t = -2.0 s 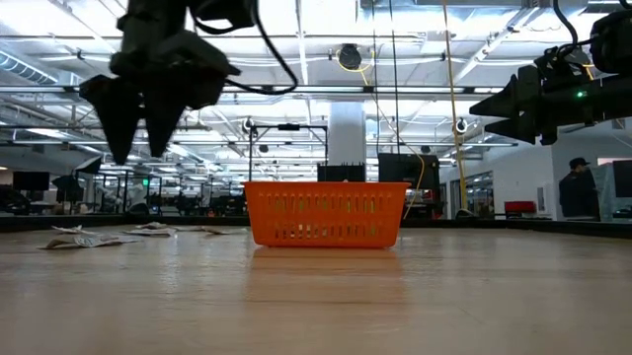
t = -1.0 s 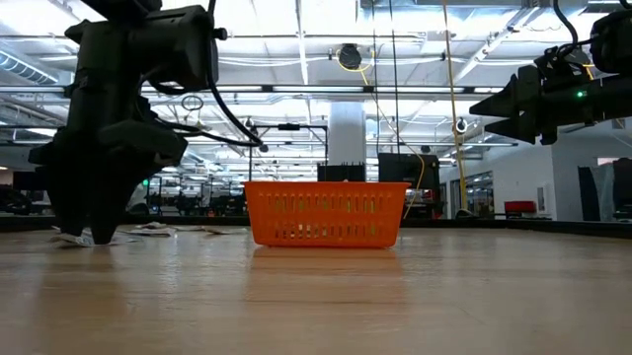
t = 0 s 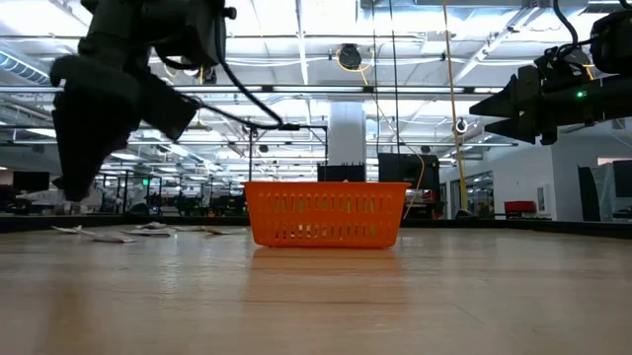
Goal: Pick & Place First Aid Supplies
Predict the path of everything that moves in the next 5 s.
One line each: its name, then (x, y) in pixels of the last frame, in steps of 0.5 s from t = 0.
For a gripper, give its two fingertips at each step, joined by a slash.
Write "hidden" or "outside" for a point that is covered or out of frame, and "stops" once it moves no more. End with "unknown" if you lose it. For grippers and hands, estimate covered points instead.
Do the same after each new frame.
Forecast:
white bandage packet: (61, 197) (144, 177) (227, 157) (289, 169) (306, 216) (304, 232) stops
white bandage packet: (110, 238) (110, 238) (110, 238) (110, 238) (110, 238) (110, 238) (110, 238) (110, 238) (110, 238) (110, 237) (95, 223)
robot's left gripper: (74, 201)/(74, 201) (143, 163)/(143, 163) (248, 150)/(248, 150) (296, 176)/(296, 176) (316, 209)/(316, 209) (305, 180)/(303, 173) (249, 181)/(229, 173) (167, 179)/(124, 171) (147, 221)/(103, 223) (142, 245)/(104, 252) (123, 248)/(122, 248)

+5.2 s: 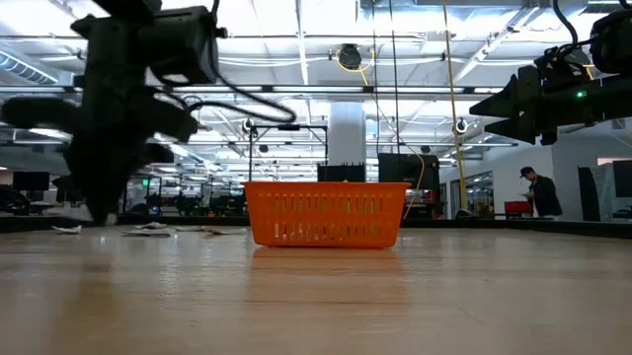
white bandage packet: (84, 214) (99, 161) (178, 139) (234, 168) (290, 197) (324, 219) (324, 231) stops
robot's left gripper: (115, 226)/(115, 226) (116, 169)/(116, 169) (191, 148)/(190, 148) (301, 142)/(301, 142) (333, 199)/(333, 199) (338, 218)/(340, 218) (311, 188)/(316, 178) (253, 182)/(246, 176) (189, 184)/(176, 181) (174, 210)/(157, 210) (172, 237)/(155, 241)

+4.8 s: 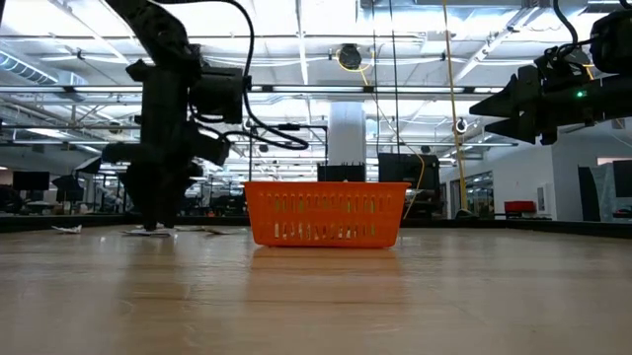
white bandage packet: (149, 233) (142, 229) (131, 214) (116, 158) (214, 138) (289, 163) (309, 196) (316, 224) stops
robot's left gripper: (171, 230)/(154, 234) (164, 241)/(156, 242) (150, 217)/(149, 217) (126, 164)/(126, 164) (231, 143)/(231, 143) (315, 160)/(315, 160) (327, 209)/(328, 209) (326, 196)/(337, 190) (297, 172)/(315, 167) (252, 180)/(260, 180) (223, 200)/(231, 203)

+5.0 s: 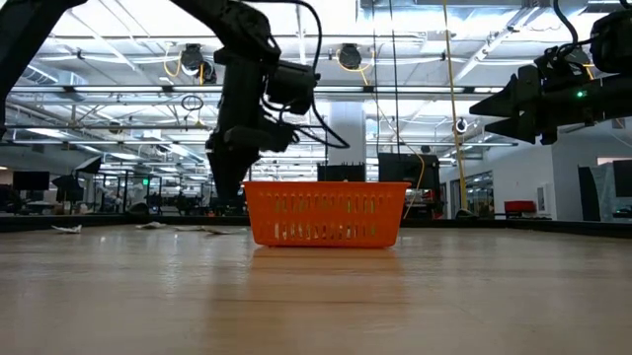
white bandage packet: (225, 231) (223, 217) (220, 204) (201, 175) (223, 144) (294, 126) (320, 185) (326, 217) (327, 225) stops
robot's left gripper: (223, 200)/(231, 203) (221, 233)/(229, 239) (221, 237)/(222, 237) (197, 176)/(197, 176) (201, 153)/(201, 153) (297, 128)/(297, 128) (315, 188)/(315, 188) (329, 204)/(331, 202) (317, 174)/(335, 160) (259, 165)/(283, 160) (149, 165)/(175, 167)

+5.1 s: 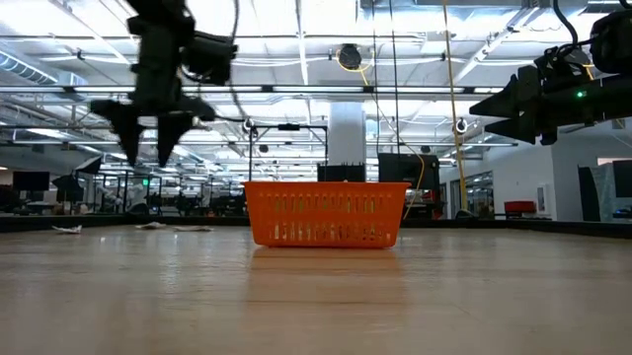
white bandage packet: (67, 230) (67, 230) (67, 230) (71, 228) (76, 219) (136, 197) (174, 159) (237, 144) (292, 162) (316, 191) (318, 216)
robot's left gripper: (129, 167)/(158, 169) (56, 186)/(97, 193) (13, 207)/(58, 224) (47, 228)/(85, 240) (88, 240)/(90, 240) (133, 202)/(133, 202) (169, 163)/(169, 163) (230, 149)/(230, 149) (307, 151)/(307, 151) (311, 197)/(311, 197) (311, 185)/(307, 174)

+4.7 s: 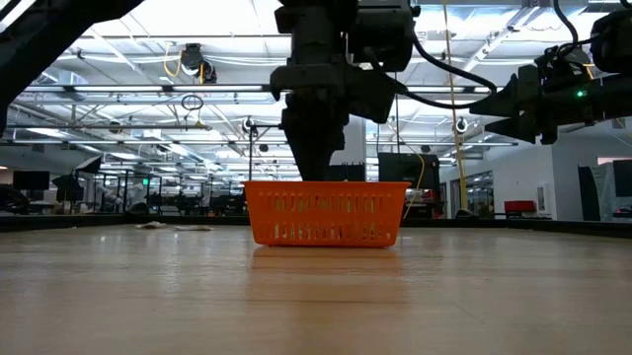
white bandage packet: (318, 205) (318, 223) stops
white bandage packet: (193, 229) (193, 229) (193, 229) (193, 229) (193, 229) (193, 229) (191, 228) (185, 221) (173, 176) (227, 155) (290, 147)
robot's left gripper: (313, 196)/(312, 195) (310, 171)/(308, 155) (276, 175)/(270, 159) (223, 196)/(212, 191) (205, 212)/(191, 209) (204, 229)/(189, 230) (197, 234)/(188, 235) (191, 223)/(190, 223) (168, 180)/(168, 180) (228, 159)/(228, 159) (305, 151)/(305, 151)

